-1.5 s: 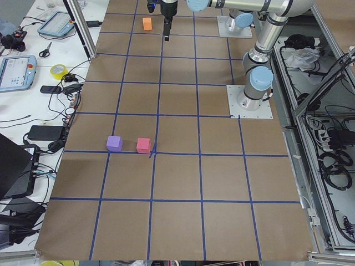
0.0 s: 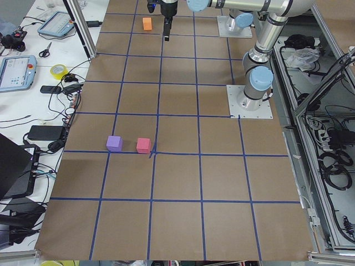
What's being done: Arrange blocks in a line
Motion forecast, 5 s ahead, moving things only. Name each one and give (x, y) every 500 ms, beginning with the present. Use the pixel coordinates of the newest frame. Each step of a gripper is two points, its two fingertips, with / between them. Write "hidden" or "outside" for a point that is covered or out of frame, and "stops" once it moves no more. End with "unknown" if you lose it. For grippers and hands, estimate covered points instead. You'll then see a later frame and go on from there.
orange block: (147, 24) (147, 24) (147, 24) (147, 24) (147, 24) (147, 24) (147, 24) (146, 23) (145, 28) (145, 43) (145, 54)
robot's right gripper: outside outside outside (157, 2)/outside (148, 16)/(146, 8) (146, 24)/(145, 17) (147, 27)/(146, 21) (146, 26)/(145, 21) (142, 33)/(142, 28) (144, 50)/(145, 45) (145, 60)/(146, 54)

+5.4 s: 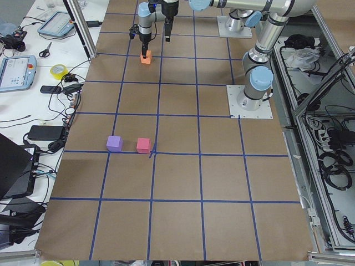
robot's left gripper: (168, 42)/(169, 31) (168, 42)/(170, 31) (168, 42)/(170, 31) (169, 42)/(170, 31) (168, 42)/(170, 31) (163, 48)/(164, 37) (150, 55)/(152, 45) (145, 54)/(146, 45) (146, 57)/(147, 49) (147, 61)/(148, 53) (146, 62)/(147, 54)
robot's right gripper: (145, 59)/(147, 50) (148, 38)/(151, 30) (156, 10)/(159, 2) outside outside outside outside outside outside outside outside

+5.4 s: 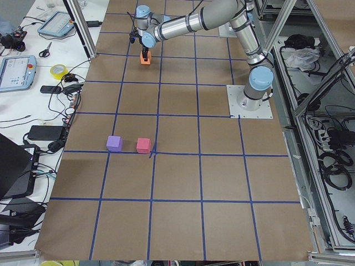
orange block: (145, 58) (143, 75) (142, 92) (140, 109) (135, 124) (130, 139) (130, 141) (130, 143) (130, 144) stops
robot's left gripper: (146, 61)/(147, 56) (142, 68)/(143, 63) (141, 87)/(141, 81) (140, 115)/(141, 108) (132, 135)/(134, 126) (129, 143)/(131, 135) (129, 147)/(131, 138) (130, 148)/(132, 139) (130, 149)/(132, 141) stops

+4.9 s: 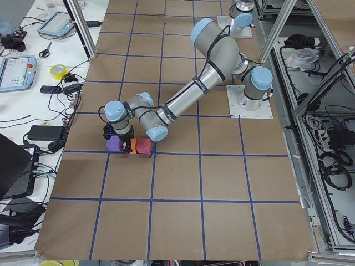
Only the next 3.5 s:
robot's left gripper: (131, 151)/(132, 142) (131, 151)/(133, 142) (131, 152)/(134, 138) (136, 138)/(139, 123) (158, 98)/(160, 82) (160, 64)/(161, 50) (158, 37)/(158, 26) (164, 36)/(164, 25)

